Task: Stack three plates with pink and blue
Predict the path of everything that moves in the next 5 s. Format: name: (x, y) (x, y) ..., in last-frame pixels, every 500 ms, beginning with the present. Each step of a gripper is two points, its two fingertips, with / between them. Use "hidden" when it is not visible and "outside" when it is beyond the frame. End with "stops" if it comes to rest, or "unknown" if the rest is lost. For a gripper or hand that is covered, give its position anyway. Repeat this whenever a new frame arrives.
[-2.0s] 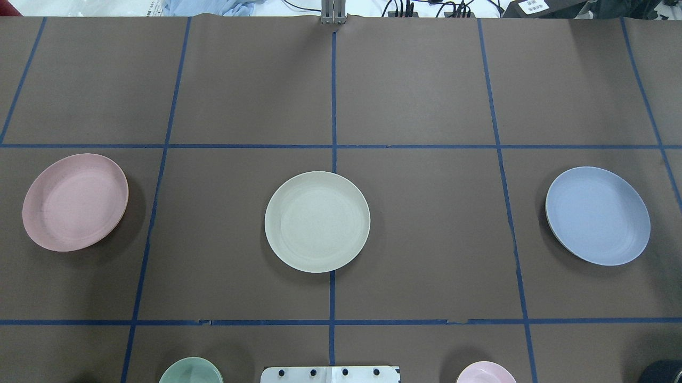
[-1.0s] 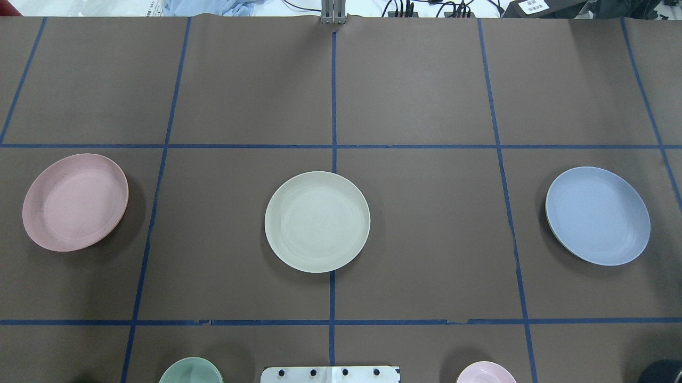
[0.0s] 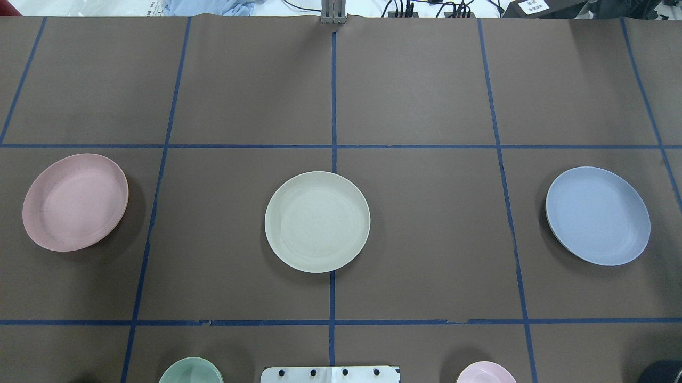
pink plate: (76, 202) (76, 202) (76, 202) (74, 202) (88, 199) (158, 158) (277, 179) (318, 202) (320, 221) stops
robot's left gripper: outside outside/(16, 181) (14, 181)/(41, 189) (28, 188)/(39, 192) (45, 188)/(47, 189) (105, 159)/(106, 158) (224, 186)/(226, 186) (266, 206)/(268, 206) (263, 224)/(272, 222) (247, 224)/(281, 216) (243, 205)/(277, 195)
robot's right gripper: outside outside outside outside outside outside outside outside outside (668, 157)/outside (642, 183)/(675, 179)

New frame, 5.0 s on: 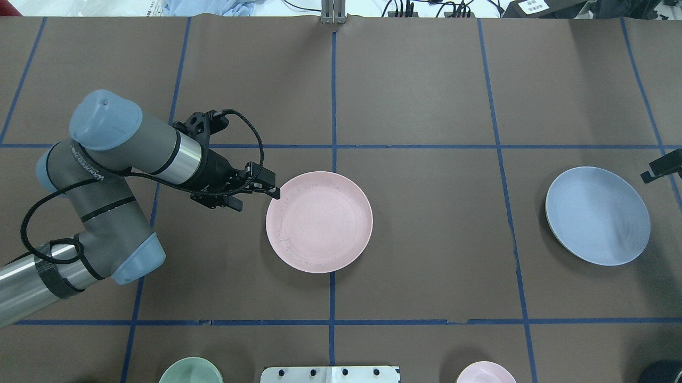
blue plate: (598, 216) (598, 216) (590, 212) (564, 198) (514, 184) (377, 199) (313, 208) (316, 210) (319, 216) stops
robot's left gripper: (243, 205)/(277, 195) (243, 203)/(277, 193) (243, 203)/(277, 192) (242, 200)/(277, 190) (239, 192)/(273, 180) (209, 157)/(243, 142) (201, 143)/(234, 127) (201, 143)/(234, 126) (201, 143)/(234, 127) (179, 145)/(211, 133) (82, 135)/(113, 137)
robot's right gripper: (644, 181)/(677, 177) (622, 198)/(653, 191) (623, 205)/(640, 202) (619, 202)/(621, 202) (558, 185)/(560, 185) (407, 205)/(409, 206) (362, 223)/(364, 224) (365, 222)/(367, 223) (361, 226)/(381, 233) (412, 190)/(447, 204) (544, 149)/(579, 156)

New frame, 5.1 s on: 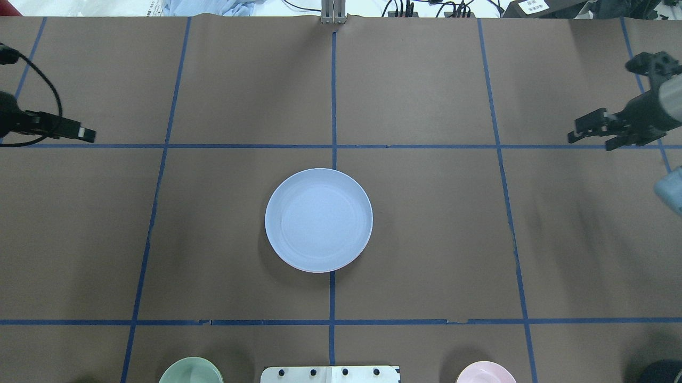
robot's left gripper: (58, 132)/(90, 137) outside outside outside outside outside outside outside stops
robot's right gripper: (570, 142)/(604, 149) (673, 125)/outside outside outside outside outside outside outside stops

